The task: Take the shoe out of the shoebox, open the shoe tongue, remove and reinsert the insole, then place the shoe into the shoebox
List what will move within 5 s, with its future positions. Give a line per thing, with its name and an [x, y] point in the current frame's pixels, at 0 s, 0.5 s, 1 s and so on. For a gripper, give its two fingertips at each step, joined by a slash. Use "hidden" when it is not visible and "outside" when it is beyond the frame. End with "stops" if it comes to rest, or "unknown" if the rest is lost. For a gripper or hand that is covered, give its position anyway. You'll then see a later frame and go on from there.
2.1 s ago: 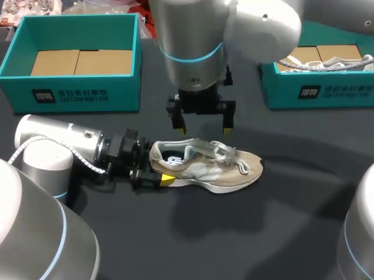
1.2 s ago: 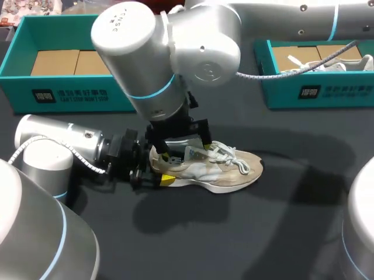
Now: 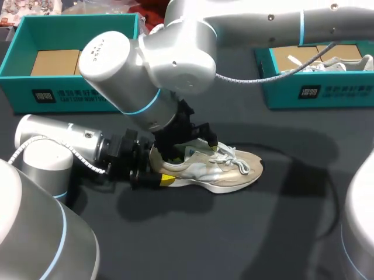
robot's right gripper: [184, 160]/[213, 151] [192, 161]/[220, 152] [201, 157]/[225, 149] [204, 154]/[226, 148] [201, 159]/[215, 156] [210, 152]/[211, 151] [219, 150]/[221, 150] [232, 150]/[234, 150] [246, 155]/[247, 156] [245, 157]/[259, 161] [250, 155]/[265, 158]

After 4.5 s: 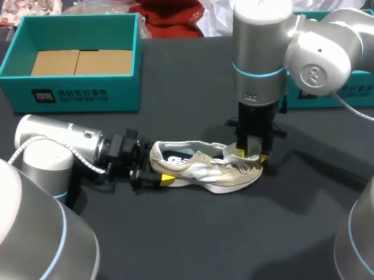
robot's right gripper: [245, 157]/[259, 161] [250, 155]/[265, 158] [242, 136]/[259, 137] [212, 123]/[222, 120] [193, 132]/[193, 132] [176, 147]/[176, 146] [173, 152]/[173, 152] [176, 155]/[176, 155] [177, 160]/[177, 160] [179, 159]/[179, 159] [186, 163]/[186, 163]

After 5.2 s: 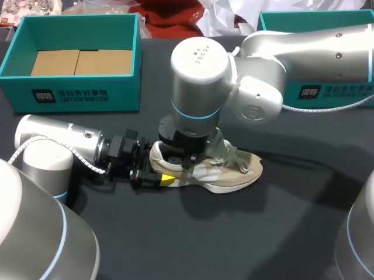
black insole with white logo: [206, 168] [206, 168] [206, 168] [206, 168] [206, 168] [206, 167] [208, 164] [202, 160] [190, 158] [181, 156] [181, 156]
robot's right gripper: [192, 164]/[192, 163] [200, 167]/[203, 158] [198, 176]/[206, 156] [199, 177]/[204, 165] [202, 174]/[203, 172] [204, 171]/[204, 169] [211, 163]/[211, 161] [200, 155]/[200, 154] [188, 154]/[188, 152] [181, 155]/[178, 144] [177, 151]/[178, 139]

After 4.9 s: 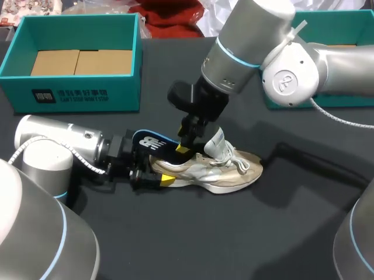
black insole with white logo: [181, 156] [181, 156] [181, 156] [179, 155] [177, 153] [174, 151] [170, 142] [166, 127] [172, 102] [184, 71] [202, 60]
robot's right gripper: [179, 153]/[180, 139] [175, 156]/[177, 142] [171, 155]/[173, 142] [166, 158]/[168, 149] [164, 157]/[164, 155] [158, 152]/[158, 151] [153, 147]/[153, 146] [145, 123]/[144, 122] [141, 83]/[141, 81] [161, 70]/[160, 68] [195, 50]/[195, 49]

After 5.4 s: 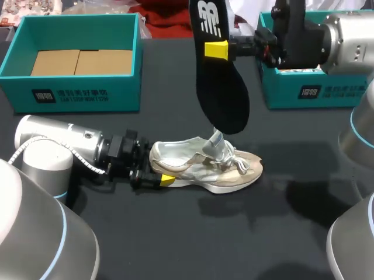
black insole with white logo: [219, 63] [227, 77] [233, 91] [232, 100] stops
robot's left gripper: [177, 157]/[174, 179] [177, 157]/[174, 179] [177, 157]/[174, 179] [176, 157]/[173, 181] [166, 158]/[163, 182] [159, 159]/[155, 185] [157, 156]/[152, 182] [161, 150]/[158, 175] [162, 147]/[160, 172] [162, 149]/[160, 175] [172, 133]/[168, 159]
robot's right gripper: [204, 51]/[204, 50] [219, 67]/[218, 66] [216, 81]/[216, 80] [217, 88]/[217, 87] stops

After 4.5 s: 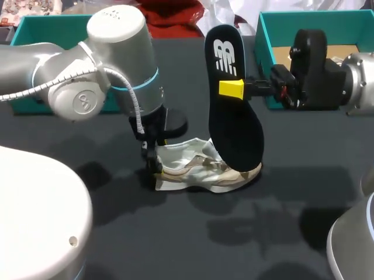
beige sneaker: [205, 167] [205, 167] [205, 167] [205, 167] [205, 167] [205, 167] [202, 163] [199, 158] [198, 159] [194, 158] [192, 150]
robot's left gripper: [162, 149]/[160, 175] [172, 133]/[168, 159] [181, 128]/[178, 153] [189, 132]/[187, 155] [196, 141]/[195, 159] [197, 153]/[197, 159] [198, 155]/[198, 156] [196, 144]/[196, 145] [198, 146]/[198, 146] [199, 146]/[199, 146] [198, 140]/[197, 140]

